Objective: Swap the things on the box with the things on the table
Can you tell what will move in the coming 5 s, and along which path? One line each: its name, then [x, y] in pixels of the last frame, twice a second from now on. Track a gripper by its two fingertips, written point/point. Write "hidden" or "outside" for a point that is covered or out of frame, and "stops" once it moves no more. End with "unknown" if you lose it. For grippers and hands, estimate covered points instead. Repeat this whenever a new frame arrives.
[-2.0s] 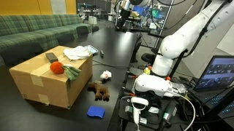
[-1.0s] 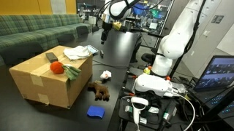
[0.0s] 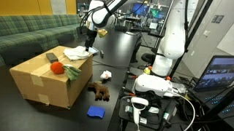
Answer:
white cloth: [77, 53] [77, 53] [77, 53] [75, 53] [75, 53] [76, 52] [84, 48] [93, 43] [105, 45] [110, 53] [112, 59]
gripper: [91, 47]/[87, 51] [86, 50]/[82, 54] [84, 53]/[81, 58] [82, 54]/[79, 59] [81, 55]/[79, 58] [81, 56]/[81, 56] [85, 45]/[85, 45] [97, 33]/[97, 34] [108, 36]/[107, 36] [113, 45]/[112, 45] [114, 52]/[114, 52]

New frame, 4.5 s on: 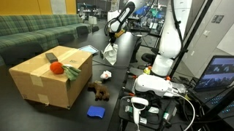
white cloth: [111, 54] [112, 59] [111, 63] [110, 66] stops
gripper: [113, 45]/[113, 46] [114, 52]/[114, 53] [114, 54]/[113, 55] [113, 54]/[110, 57] [113, 59]/[110, 62] [114, 65]/[111, 68] [111, 71]/[108, 75] [110, 74]/[107, 78] [108, 74]/[106, 80] [107, 74]/[104, 79] [106, 71]/[103, 76]

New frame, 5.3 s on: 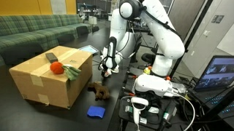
small white and orange plush toy: [106, 74] [106, 73] [107, 73] [106, 71] [100, 64] [94, 57] [88, 51] [81, 51] [79, 51] stops
gripper: [106, 71]/[103, 77] [106, 73]/[104, 77] [105, 74]/[105, 76] [106, 74]/[106, 74] [102, 63]/[102, 63] [95, 55]/[95, 55] [86, 54]/[86, 54] [79, 54]/[79, 54] [76, 56]/[76, 56] [75, 52]/[73, 55] [74, 47]/[69, 53]

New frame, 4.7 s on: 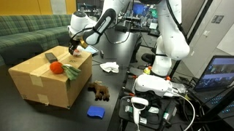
dark grey eraser: [51, 57] [51, 57] [51, 57] [51, 57] [51, 57] [51, 57] [50, 57] [52, 57] [51, 55] [52, 47] [60, 32]
gripper: [74, 50]/[72, 54] [72, 45]/[67, 52] [66, 46]/[61, 53] [61, 48]/[55, 55] [60, 48]/[53, 54] [58, 51]/[50, 56] [56, 55]/[47, 59] [55, 56]/[48, 60] [53, 55]/[48, 58] [53, 47]/[48, 50] [63, 33]/[59, 35]

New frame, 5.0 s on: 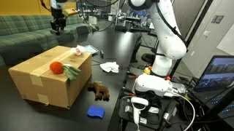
dark grey eraser: [60, 32] [80, 31] [94, 35] [102, 46] [110, 57] [114, 67] [112, 73] [109, 77] [108, 79] stops
gripper: [63, 33]/[59, 35] [81, 28]/[77, 30] [101, 35]/[98, 36] [115, 46]/[114, 47] [116, 58]/[115, 61] [114, 66]/[112, 69] [113, 73]/[111, 76] [110, 77]/[108, 80] [109, 74]/[106, 78] [107, 74]/[104, 79] [105, 78]/[102, 82]

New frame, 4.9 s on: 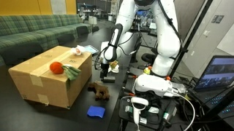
brown plush moose: [100, 91] [100, 91] [100, 91] [100, 91] [100, 91] [100, 90] [100, 90] [100, 90] [100, 86] [100, 77] [99, 67]
gripper: [105, 77]/[103, 81] [105, 79]/[103, 84] [105, 82]/[103, 88] [104, 85]/[102, 90] [103, 87]/[101, 92] [103, 87]/[102, 93] [103, 86]/[102, 92] [102, 89]/[102, 91] [102, 87]/[102, 88] [103, 78]/[103, 79] [101, 64]/[101, 64]

